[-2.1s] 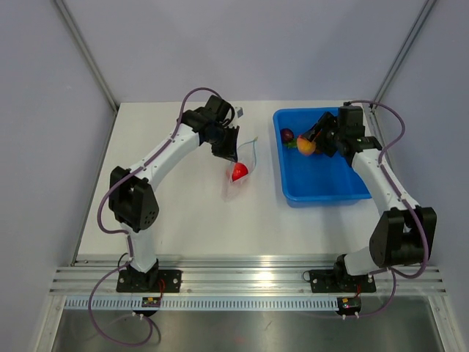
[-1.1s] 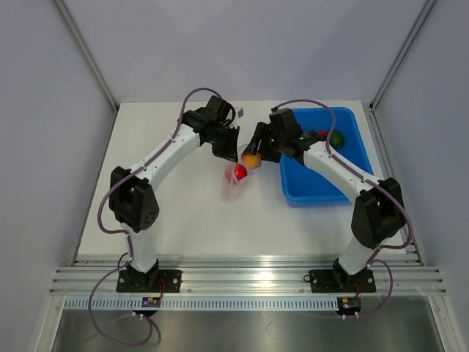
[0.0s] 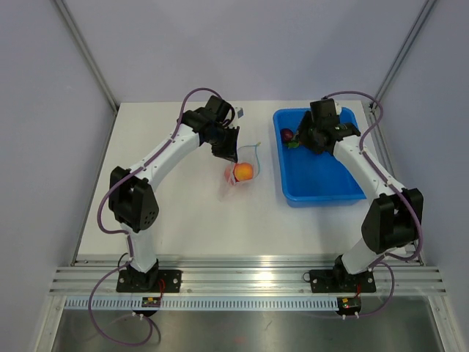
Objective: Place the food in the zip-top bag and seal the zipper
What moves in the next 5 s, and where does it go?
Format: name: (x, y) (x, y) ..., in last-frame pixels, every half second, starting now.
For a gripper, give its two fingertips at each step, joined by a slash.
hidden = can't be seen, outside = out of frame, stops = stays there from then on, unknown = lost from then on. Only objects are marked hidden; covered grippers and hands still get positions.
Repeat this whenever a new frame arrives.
clear zip-top bag: (240, 171) (240, 171) (239, 170) (239, 170) (241, 170) (245, 169) (249, 169) (246, 171) (247, 173) (247, 172) (246, 168)
red apple: (234, 174) (235, 172) (233, 172) (234, 172) (235, 172) (240, 172) (245, 170) (241, 170) (246, 170) stops
orange peach: (243, 172) (243, 172) (243, 172) (243, 172) (246, 171) (252, 170) (256, 169) stops
brown kiwi: (318, 147) (318, 147) (318, 147) (317, 149) (318, 152) (307, 152) (269, 152) (256, 161) (253, 172) (251, 174) (247, 173)
robot's left gripper: (237, 160)/(237, 160) (236, 159)/(236, 159) (235, 159)/(235, 159) (235, 159)/(235, 159) (237, 159)/(237, 159) (246, 156)/(246, 156) stops
robot's right gripper: (294, 140)/(307, 146) (310, 150)/(332, 154) (308, 144)/(329, 146) (309, 143)/(323, 145) (312, 147)/(326, 150) (312, 142)/(327, 146) (261, 147)/(275, 148) (249, 156)/(263, 158) (244, 173)/(261, 173) (249, 170)/(263, 169) (268, 168)/(281, 170)

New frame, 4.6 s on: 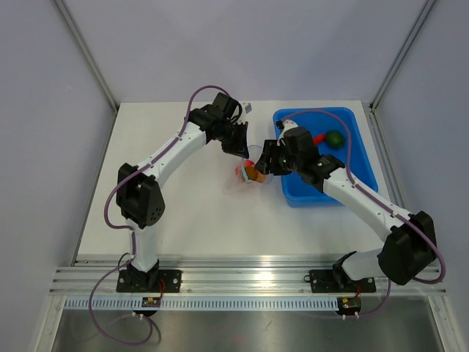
orange peach: (256, 174) (255, 170) (254, 166) (248, 171) (237, 181) stops
brown kiwi: (251, 173) (246, 173) (241, 172) (244, 184) (237, 190) (235, 193) (235, 192) (233, 190) (229, 188) stops
robot's left gripper: (248, 157)/(248, 157) (248, 158)/(248, 158) (244, 150)/(244, 150) (234, 165)/(234, 165) (230, 159)/(230, 159) (232, 163)/(233, 163) (235, 163)/(236, 163) (236, 161)/(236, 161) (234, 160)/(234, 160) stops
robot's right gripper: (256, 167)/(268, 166) (269, 170)/(279, 171) (269, 169)/(269, 169) (260, 158)/(260, 158) (262, 164)/(262, 164) (262, 167)/(262, 167) (262, 167)/(262, 167) (262, 167)/(262, 167) (257, 165)/(267, 166) (265, 151)/(278, 153) (319, 136)/(333, 146)

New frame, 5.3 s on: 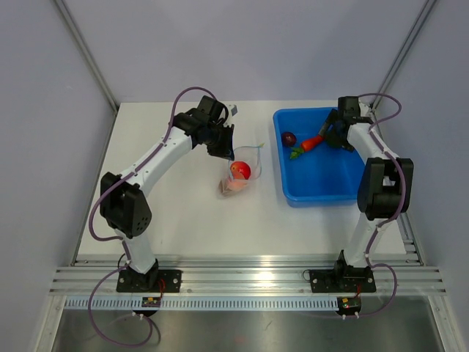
green avocado: (334, 139) (334, 139) (335, 139) (335, 139) (328, 139) (272, 143) (248, 167) stops
robot's right gripper: (324, 137)/(343, 147) (326, 137)/(348, 142) (324, 138)/(345, 141) (328, 142)/(344, 145) (330, 135)/(348, 141) (261, 151)/(278, 150) (241, 160)/(263, 157) (255, 153)/(271, 152) (287, 152)/(296, 154) (293, 139)/(309, 145) (289, 134)/(306, 138)

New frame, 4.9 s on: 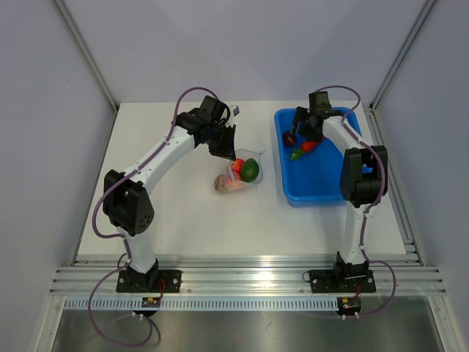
red apple: (236, 168) (236, 168) (236, 168) (237, 169) (235, 170) (235, 167) (230, 164) (231, 164) (257, 173) (263, 182) (264, 184)
orange peach: (233, 181) (233, 181) (233, 181) (232, 182) (232, 183) (230, 179) (230, 178) (231, 179) (245, 182) stops
brown kiwi: (222, 183) (222, 183) (222, 183) (221, 183) (221, 183) (219, 178) (217, 179) (219, 181) (241, 190) (243, 194) (243, 195)
dark purple plum: (289, 139) (290, 139) (300, 136) (275, 144) (245, 162) (241, 170) (239, 167) stops
robot's left gripper: (235, 158)/(235, 158) (235, 159)/(235, 159) (235, 159)/(235, 159) (236, 160)/(236, 160) (237, 160)/(237, 160) (238, 156)/(238, 156) (234, 154)/(234, 154) (233, 151)/(233, 151) (223, 153)/(237, 155) (217, 159)/(227, 160) (219, 161)/(229, 159)
robot's right gripper: (291, 135)/(307, 140) (284, 137)/(300, 140) (290, 141)/(303, 144) (275, 138)/(289, 138) (239, 162)/(253, 162) (232, 166)/(251, 166) (255, 161)/(270, 163) (261, 170)/(263, 170) (256, 162)/(256, 162) (254, 166)/(254, 166) (255, 169)/(255, 169)

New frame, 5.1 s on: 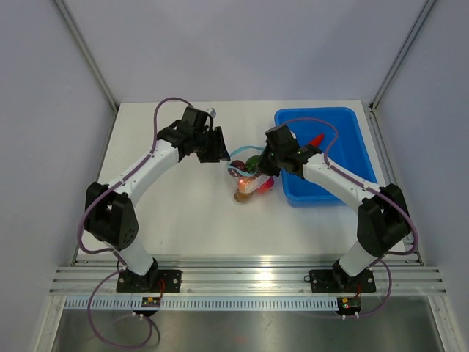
clear zip-top bag: (249, 172) (251, 173) (243, 156) (243, 163) (236, 163) (245, 165) stops
red apple: (264, 184) (265, 183) (248, 161) (253, 171) (240, 167) (256, 175) (252, 178) stops
orange peach: (246, 185) (248, 185) (236, 165) (237, 174) (229, 174) (238, 179) (234, 180) stops
brown kiwi: (243, 195) (243, 194) (225, 168) (231, 179) (217, 176) (234, 183) (229, 184) stops
green avocado: (254, 164) (256, 164) (259, 151) (259, 158) (252, 159) (259, 159) (258, 164) stops
dark purple plum: (237, 168) (239, 169) (244, 153) (242, 159) (237, 158) (242, 161) (240, 163) stops
robot's left gripper: (220, 160)/(230, 158) (231, 166)/(231, 166) (235, 149)/(235, 149) (226, 158)/(226, 158) (225, 156)/(225, 156) (225, 160)/(225, 160) (223, 163)/(223, 163) stops
robot's right gripper: (255, 170)/(255, 170) (256, 172)/(256, 172) (259, 159)/(259, 159) (258, 163)/(258, 163) (253, 167)/(253, 167) (253, 162)/(255, 162) (254, 159)/(269, 159) (275, 155)/(291, 148) (276, 159)/(285, 150) (269, 165)/(276, 156) (267, 158)/(273, 149)

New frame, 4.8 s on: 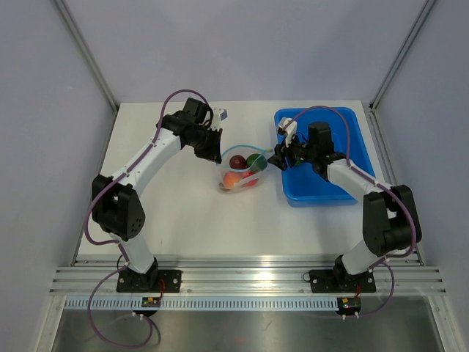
robot's left gripper: (221, 161)/(221, 161) (221, 162)/(221, 162) (221, 162)/(221, 162) (210, 139)/(228, 148) (249, 137)/(256, 154) (263, 152)/(266, 163) (268, 156)/(269, 163) (269, 160)/(269, 162) (269, 161)/(269, 162) (268, 160)/(269, 165) (268, 161)/(269, 167)
robot's right gripper: (268, 160)/(274, 151) (268, 157)/(270, 153) (267, 159)/(267, 159) (268, 160)/(268, 160) (268, 161)/(268, 161) stops

